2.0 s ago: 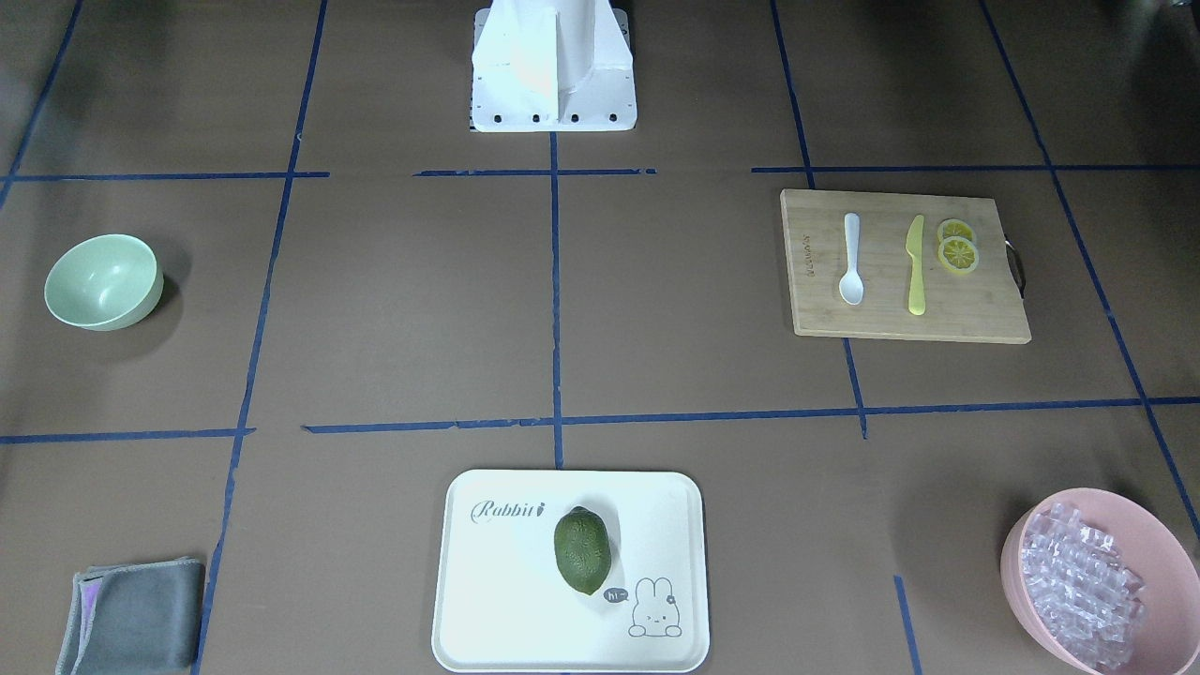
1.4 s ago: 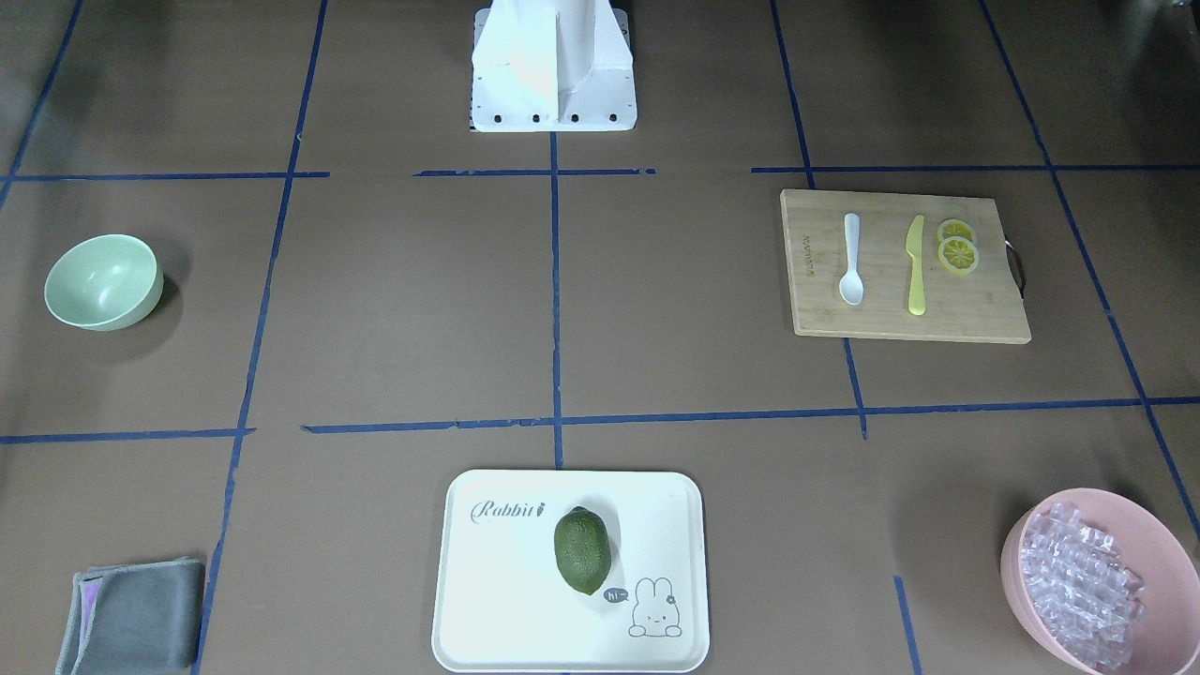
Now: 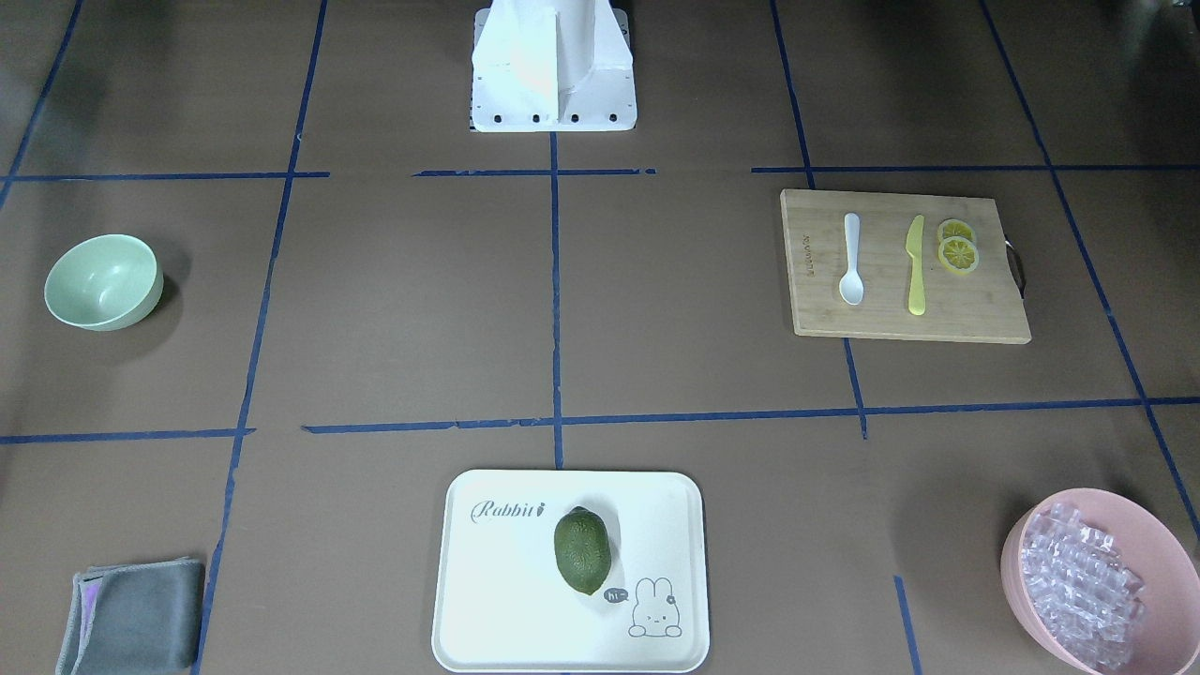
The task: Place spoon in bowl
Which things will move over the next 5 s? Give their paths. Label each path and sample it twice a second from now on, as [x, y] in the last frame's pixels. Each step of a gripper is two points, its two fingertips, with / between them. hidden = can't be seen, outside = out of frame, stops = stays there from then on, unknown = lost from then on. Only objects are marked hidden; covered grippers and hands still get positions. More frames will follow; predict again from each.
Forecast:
mint green bowl: [103, 283] [103, 283] [103, 283] [103, 283] [103, 283] [103, 283] [103, 283] [140, 273] [307, 260] [444, 257] [519, 262]
robot's right gripper: outside outside outside outside [32, 278]/outside [81, 289]/[16, 294] [83, 294]/[46, 297] [88, 288]/[85, 289] [271, 269]/[268, 270] [429, 256]/[425, 256] [481, 262]/[477, 262]

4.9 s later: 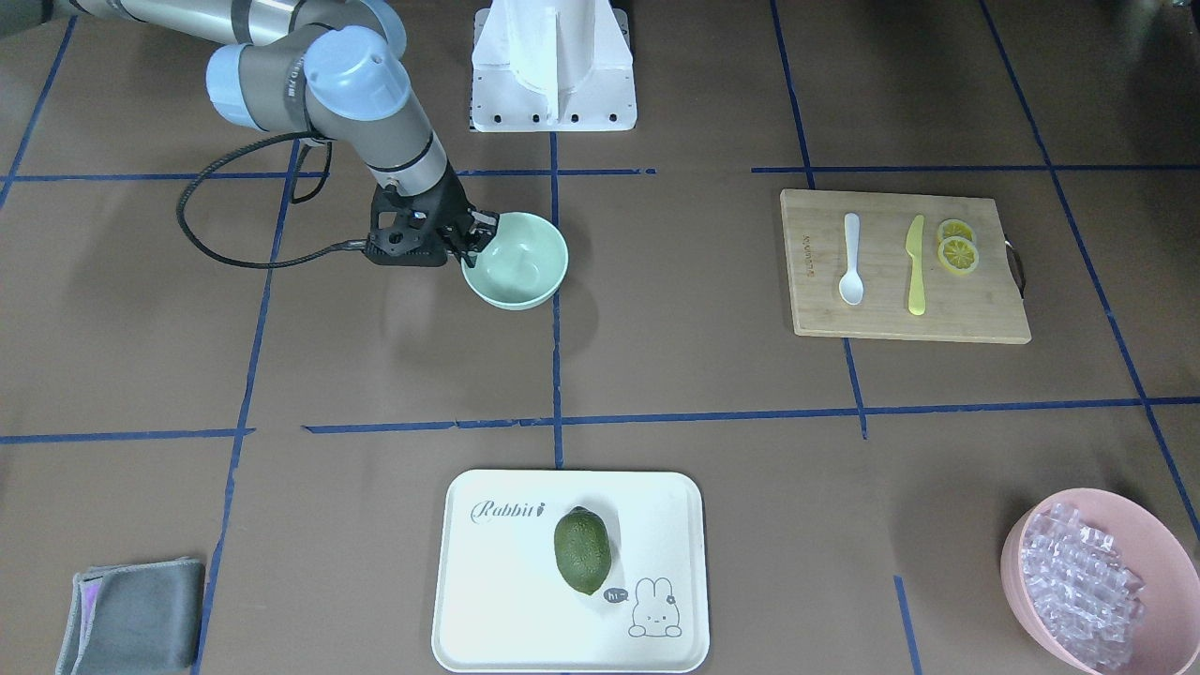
mint green bowl: [514, 261] [537, 269] [546, 272] stops
robot's left gripper: outside outside outside outside outside/[1130, 278] [1051, 263]/[979, 250] [934, 257]/[869, 247] [893, 264]/[833, 254] [880, 271]/[827, 262] stops
robot's right gripper: [471, 260]/[468, 260] [500, 267]/[497, 267] [505, 268]/[501, 267] [518, 266]/[491, 264] [421, 251]/[357, 246] [230, 253]/[162, 254] [157, 251]/[87, 253] stops

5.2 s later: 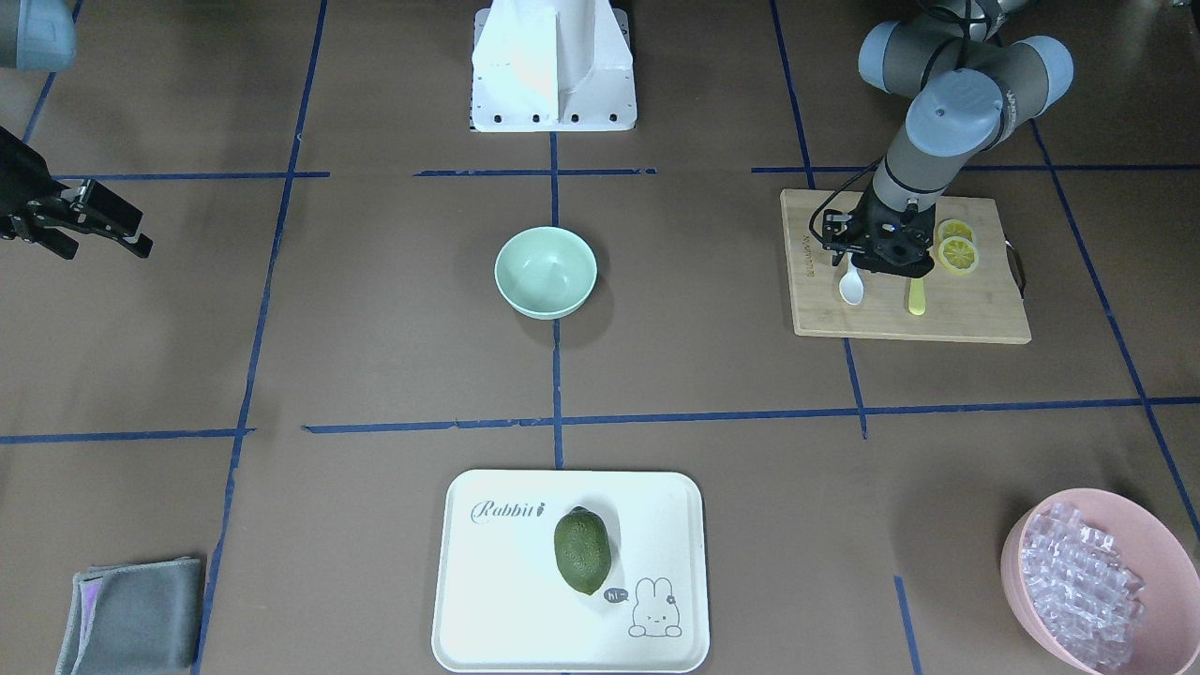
white plastic spoon: [851, 263] [851, 263] [822, 257] [789, 251] [756, 245] [660, 246] [588, 250] [573, 256] [557, 262] stops
robot's left gripper: [872, 270]/[836, 264] [871, 269]/[838, 264] [862, 268]/[846, 265] [846, 255]/[836, 253] [775, 251]/[765, 249] [654, 241]/[644, 237] [575, 260]/[565, 256] [554, 263]/[544, 259] [557, 261]/[546, 257] [578, 265]/[527, 246] [690, 279]/[632, 262]
robot's right gripper: [148, 251]/[77, 253] [145, 248]/[75, 250] [143, 248]/[73, 250] [144, 250]/[74, 251] [124, 253]/[54, 253] [82, 251]/[11, 250] [55, 243]/outside [55, 243]/outside [56, 245]/outside [57, 249]/outside [31, 255]/outside

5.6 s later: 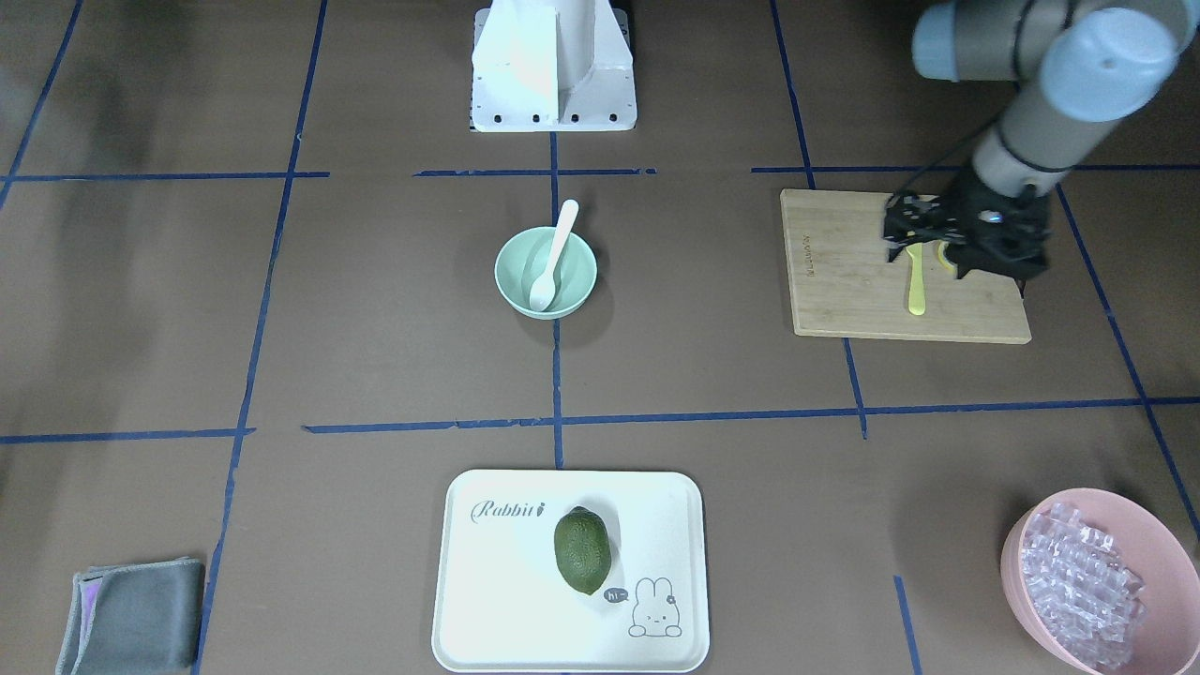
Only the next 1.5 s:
robot's left gripper: [950, 276]/[887, 261] [1148, 258]/[1081, 245] outside/[1181, 243] outside/[1187, 239]

